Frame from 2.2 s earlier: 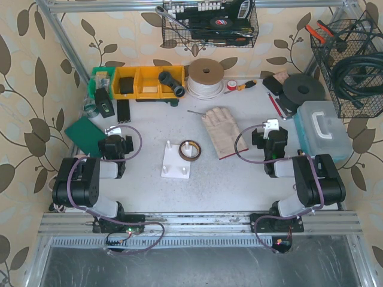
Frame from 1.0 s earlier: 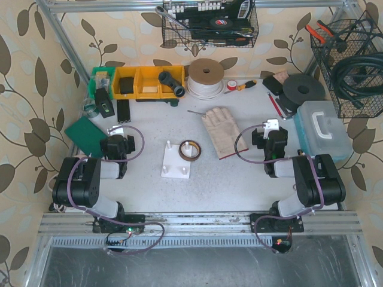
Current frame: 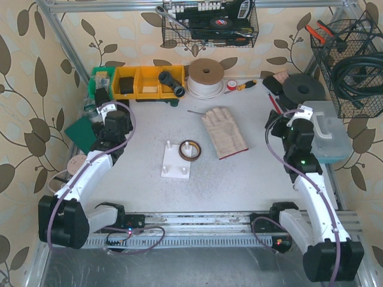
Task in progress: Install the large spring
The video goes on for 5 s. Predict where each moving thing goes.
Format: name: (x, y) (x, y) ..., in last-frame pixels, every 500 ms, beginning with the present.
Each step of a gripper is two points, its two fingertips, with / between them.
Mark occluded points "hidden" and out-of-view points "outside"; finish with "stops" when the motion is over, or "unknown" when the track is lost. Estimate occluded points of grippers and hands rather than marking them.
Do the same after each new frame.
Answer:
beige work glove: (224, 132) (224, 132) (224, 132) (224, 132) (224, 131) (239, 117) (250, 105) stops
robot's left gripper: (99, 123)/(122, 117) (129, 149)/(148, 142) (158, 164)/(177, 162) (153, 161)/(171, 158) (154, 160)/(172, 156) (154, 159)/(172, 156) (154, 161)/(172, 158) (154, 160)/(173, 157) (154, 159)/(172, 156) (170, 146)/(178, 145) (174, 157)/(184, 155)
robot's right gripper: (272, 111)/(295, 119) (240, 136)/(250, 141) (237, 138)/(246, 144) (232, 134)/(243, 138) (236, 138)/(237, 138) (246, 112)/(247, 112) (255, 100)/(256, 100) (249, 107)/(260, 114) (216, 124)/(228, 125) (222, 126)/(235, 126) (225, 124)/(237, 126)

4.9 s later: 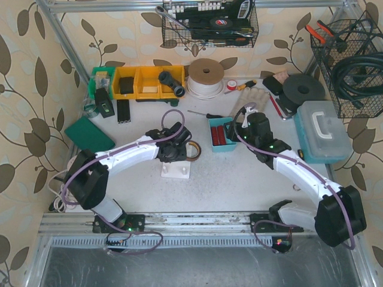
brown tape roll: (190, 151) (190, 151) (190, 152) (191, 151) (189, 138) (164, 116) (151, 122) (145, 124) stops
robot's left gripper: (174, 157)/(183, 156) (178, 154)/(188, 153) (177, 156)/(186, 155) (179, 155)/(182, 155) (183, 141)/(185, 141) (140, 118)/(142, 118) (136, 127)/(138, 126) (130, 131)/(146, 126) (145, 153)/(162, 149) (150, 143)/(166, 140) (153, 138)/(169, 135)
robot's right gripper: (225, 125)/(237, 126) (224, 124)/(236, 125) (223, 124)/(236, 126) (222, 124)/(236, 126) (222, 125)/(238, 127) (222, 123)/(240, 126) (222, 122)/(241, 125) (230, 122)/(248, 129) (228, 127)/(242, 133) (215, 126)/(226, 128) (219, 133)/(229, 135)

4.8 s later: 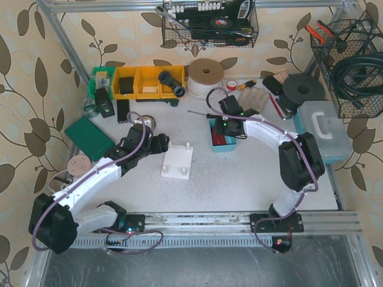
small teal bin: (223, 135) (223, 134) (222, 133) (222, 133) (223, 136) (222, 146) stops
large red spring: (221, 132) (221, 132) (220, 131) (220, 131) (221, 135) (221, 144) hidden hidden (190, 143) (186, 147) (185, 149)
large red spring: (214, 132) (214, 132) (213, 131) (213, 130) (214, 134) (213, 142) (213, 145) hidden hidden hidden hidden
short red spring: (223, 142) (223, 142) (222, 140) (221, 140) (221, 144) (221, 154) (221, 156) hidden hidden hidden hidden
thin red spring: (215, 142) (215, 142) (215, 140) (215, 140) (214, 143) (214, 153) (214, 155) hidden hidden hidden hidden
robot's left gripper: (152, 141)/(168, 139) (154, 137)/(169, 135) (154, 139)/(169, 136) (154, 139)/(169, 136) (152, 141)/(167, 138) (150, 142)/(165, 139) (152, 143)/(166, 140) (174, 125)/(184, 120) (179, 137)/(189, 129) (178, 145)/(189, 139) (178, 150)/(187, 144)
robot's right gripper: (215, 129)/(225, 131) (218, 131)/(228, 133) (218, 128)/(227, 130) (219, 130)/(226, 131) (220, 133)/(226, 134) (220, 148)/(226, 149) (219, 137)/(225, 137) (200, 141)/(205, 137) (190, 145)/(194, 140) (184, 150)/(188, 144) (183, 153)/(186, 146)

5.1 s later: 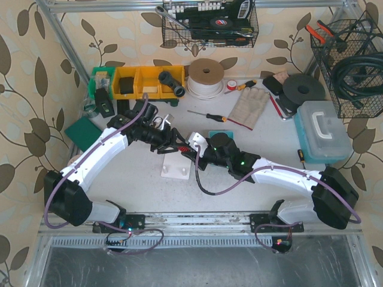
large red spring: (185, 149) (184, 150) (184, 150) (180, 145) (161, 141) (163, 137) (167, 138) (168, 140) (168, 142) stops
robot's left gripper: (178, 150)/(187, 144) (178, 150)/(186, 145) (180, 149)/(184, 147) (176, 146)/(182, 144) (156, 137)/(163, 136) (158, 137)/(165, 137) (164, 137)/(170, 137) (165, 139)/(171, 139) (165, 139)/(171, 140) (165, 143)/(171, 143) (166, 145)/(172, 144)
robot's right gripper: (183, 153)/(186, 146) (182, 153)/(185, 147) (182, 153)/(185, 146) (179, 157)/(190, 138) (188, 143)/(207, 129) (205, 128)/(226, 127) (216, 128)/(236, 130) (214, 128)/(233, 130) (213, 128)/(232, 130) (212, 129)/(231, 130) (210, 129)/(229, 131)

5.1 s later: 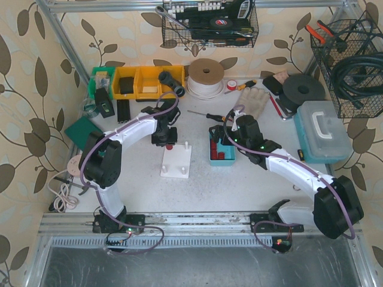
short red spring: (221, 156) (221, 156) (221, 156) (221, 156) (221, 156) (221, 156) (223, 156) (227, 156) (228, 157) stops
robot's left gripper: (165, 145)/(173, 144) (159, 149)/(176, 147) (153, 145)/(170, 142) (151, 143)/(167, 140) (150, 141)/(166, 138) (152, 141)/(169, 138) stops
robot's right gripper: (210, 129)/(229, 131) (211, 130)/(229, 131) (213, 137)/(228, 141) (215, 144)/(230, 148) (214, 150)/(229, 151) (212, 154)/(226, 154) (216, 152)/(231, 150) (214, 150)/(229, 149) (213, 153)/(226, 152) (218, 154)/(222, 154) (221, 144)/(222, 144)

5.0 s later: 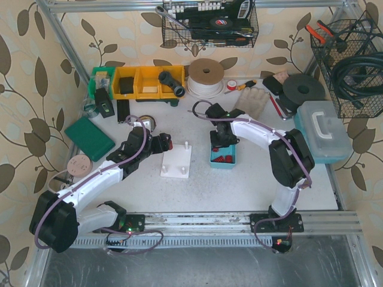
large red spring: (215, 148) (215, 148) (216, 148) (218, 147) (219, 145) (216, 128) (223, 117) (221, 114) (219, 131) (219, 130) (226, 127)
robot's left gripper: (153, 139)/(170, 136) (153, 139)/(170, 136) (153, 139)/(169, 136) (153, 139)/(169, 136) (159, 135)/(174, 132) (182, 129)/(190, 124) (201, 125)/(205, 118) (207, 118)/(211, 112) (201, 129)/(207, 124) (203, 131)/(208, 125) (209, 126)/(216, 122)
robot's right gripper: (220, 145)/(221, 145) (215, 142)/(224, 142) (213, 144)/(222, 145) (216, 145)/(222, 146) (214, 138)/(220, 140) (212, 126)/(217, 125) (225, 108)/(229, 110) (219, 107)/(221, 110) (214, 127)/(218, 129) (218, 125)/(220, 130) (229, 120)/(229, 127)

